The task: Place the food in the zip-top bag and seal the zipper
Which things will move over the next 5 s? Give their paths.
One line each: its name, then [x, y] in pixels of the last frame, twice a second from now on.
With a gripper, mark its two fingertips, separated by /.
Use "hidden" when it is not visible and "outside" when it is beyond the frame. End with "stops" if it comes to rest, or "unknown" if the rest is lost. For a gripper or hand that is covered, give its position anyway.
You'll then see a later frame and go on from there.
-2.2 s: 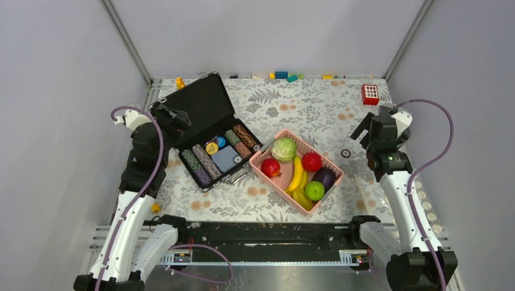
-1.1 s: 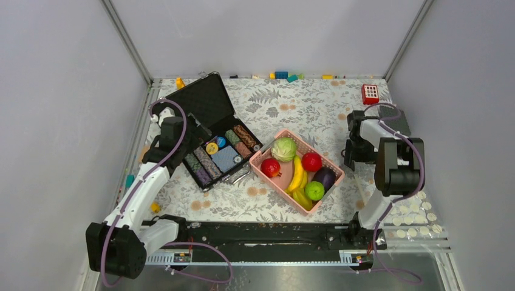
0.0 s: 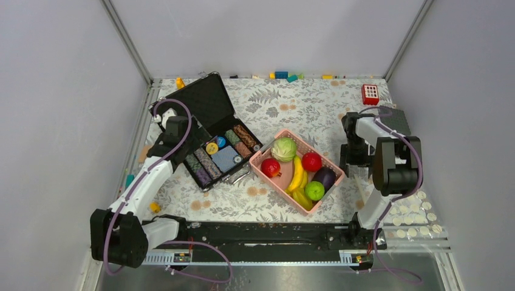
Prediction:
clear dotted zip-top bag: [401, 205] [401, 205] [401, 205] [403, 205] [404, 205] [394, 191] [381, 174] [382, 176] [385, 174] [384, 160] [382, 154]
robot's left gripper: [190, 148]/[208, 134] [188, 149]/[207, 135] [186, 148]/[205, 134] [184, 146]/[202, 131] [181, 145]/[200, 131] [177, 146]/[197, 132] [173, 145]/[192, 130] stops
robot's right gripper: [349, 177]/[369, 177] [357, 183]/[372, 180] [366, 181]/[366, 181] [372, 159]/[373, 159] [399, 183]/[418, 191] [382, 175]/[404, 172] [354, 137]/[376, 141] [343, 166]/[361, 161] [357, 164]/[375, 154] [367, 141]/[386, 131] [348, 141]/[367, 132]

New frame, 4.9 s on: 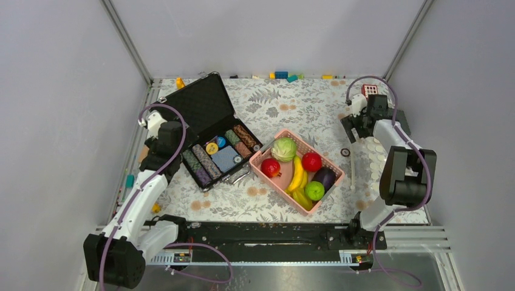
clear dotted zip-top bag: [382, 154] [383, 154] [373, 144] [340, 120] [301, 124] [272, 131] [258, 138] [259, 141] [260, 144] [263, 147] [264, 148]
robot's left gripper: [170, 147]/[189, 132] [171, 147]/[190, 132] [170, 147]/[189, 132] [201, 132]/[220, 124] [259, 130]/[278, 140] [266, 133]/[266, 133] [250, 143]/[250, 143] [251, 145]/[251, 145] [249, 147]/[250, 147] [238, 142]/[259, 152] [227, 140]/[251, 145]
robot's right gripper: [351, 138]/[370, 128] [350, 148]/[366, 141] [361, 144]/[361, 144] [351, 95]/[351, 95] [291, 106]/[291, 106] [268, 104]/[270, 104] [262, 132]/[281, 124] [249, 128]/[267, 122] [248, 125]/[248, 125] [248, 130]/[248, 130] [252, 134]/[252, 134]

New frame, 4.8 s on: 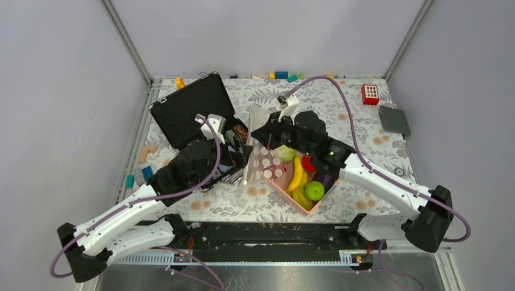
clear dotted zip-top bag: [264, 148] [265, 148] [265, 148] [264, 149] [264, 150] [264, 150] [264, 150] [263, 150] [264, 151] [263, 152] [252, 147]
robot's left gripper: [228, 140]/[252, 146] [224, 137]/[247, 142] [232, 139]/[255, 143] [226, 137]/[248, 141] [232, 140]/[255, 145] [238, 140]/[259, 146] [237, 141]/[256, 146] [239, 142]/[253, 145] [249, 145]/[249, 145] stops
robot's right gripper: [252, 133]/[252, 133] [253, 136]/[253, 136] [253, 136]/[253, 136] [256, 140]/[256, 140] [257, 141]/[257, 141] [258, 141]/[258, 141] [258, 142]/[258, 142] [258, 142]/[258, 142] [258, 142]/[260, 141] [252, 145]/[262, 142] [251, 139]/[258, 138]

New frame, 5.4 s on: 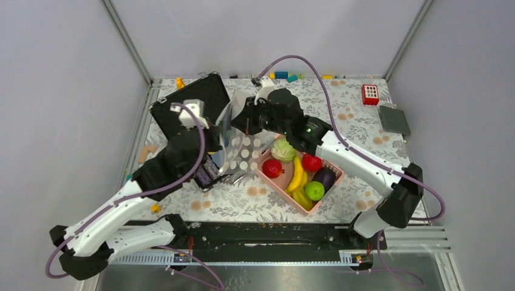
clear dotted zip-top bag: [240, 140] [241, 152] [240, 158] [229, 150] [240, 150] [249, 152] [249, 153] [249, 155] [247, 158] [246, 162] [249, 172]
green apple: [315, 191] [315, 191] [315, 191] [315, 191] [315, 191] [315, 191] [302, 175] [274, 147] [258, 140] [255, 140] [247, 157]
robot's left gripper: [219, 126]/[219, 126] [211, 127]/[212, 127] [215, 137]/[215, 137] [204, 137]/[205, 137] [241, 136]/[241, 136] [251, 140]/[252, 140] [252, 140]/[253, 140] [253, 144]/[253, 144] [247, 145]/[247, 145] [249, 147]/[250, 147] [230, 146]/[230, 146]
robot's right gripper: [231, 123]/[231, 123] [264, 150]/[264, 150] [261, 159]/[277, 152] [290, 155]/[312, 150] [307, 185]/[330, 182] [303, 194]/[323, 190] [302, 183]/[317, 179] [257, 152]/[266, 144] [251, 149]/[261, 141] [246, 148]/[259, 141] [256, 162]/[275, 150]

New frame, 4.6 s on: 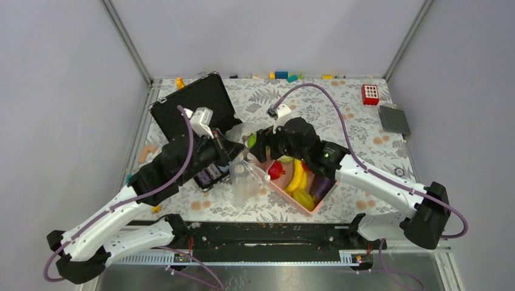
clear dotted zip-top bag: [247, 162] [250, 175] [250, 181] stops
green apple: [257, 141] [245, 163] [243, 179] [241, 184] [240, 184] [239, 183] [240, 182] stops
red apple: [311, 162] [311, 162] [311, 162] [311, 162] [311, 162] [311, 162] [308, 156] [284, 161] [258, 177] [232, 193] [235, 197]
robot's left gripper: [244, 145]/[244, 145] [231, 148]/[232, 148] [244, 159]/[244, 159] [242, 158]/[243, 158] [244, 160]/[244, 160] stops
robot's right gripper: [250, 150]/[266, 142] [255, 165]/[273, 151] [257, 165]/[270, 148] [298, 155]/[321, 152] [299, 161]/[321, 159] [303, 164]/[323, 162] [304, 158]/[320, 157] [279, 168]/[287, 157] [267, 183]/[272, 165] [274, 165]/[290, 154] [309, 165]/[334, 167]

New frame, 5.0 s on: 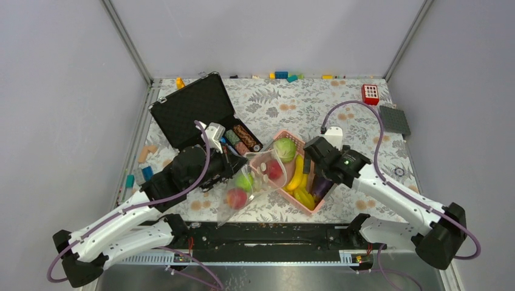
purple eggplant: [322, 184] [322, 184] [315, 183] [318, 161] [292, 154] [264, 170] [258, 191] stops
yellow banana bunch: [298, 175] [298, 175] [293, 175] [293, 173] [294, 173] [294, 173] [294, 173] [294, 173] [296, 175] [300, 171] [292, 156]
robot's right gripper: [310, 165]/[335, 167] [311, 170]/[335, 170] [304, 178]/[324, 178] [309, 153]/[329, 154] [281, 147]/[291, 137] [261, 166]/[271, 151] [290, 145]/[311, 146] [290, 163]/[311, 167] [288, 168]/[305, 171] [300, 163]/[309, 165] [307, 139]/[316, 140]

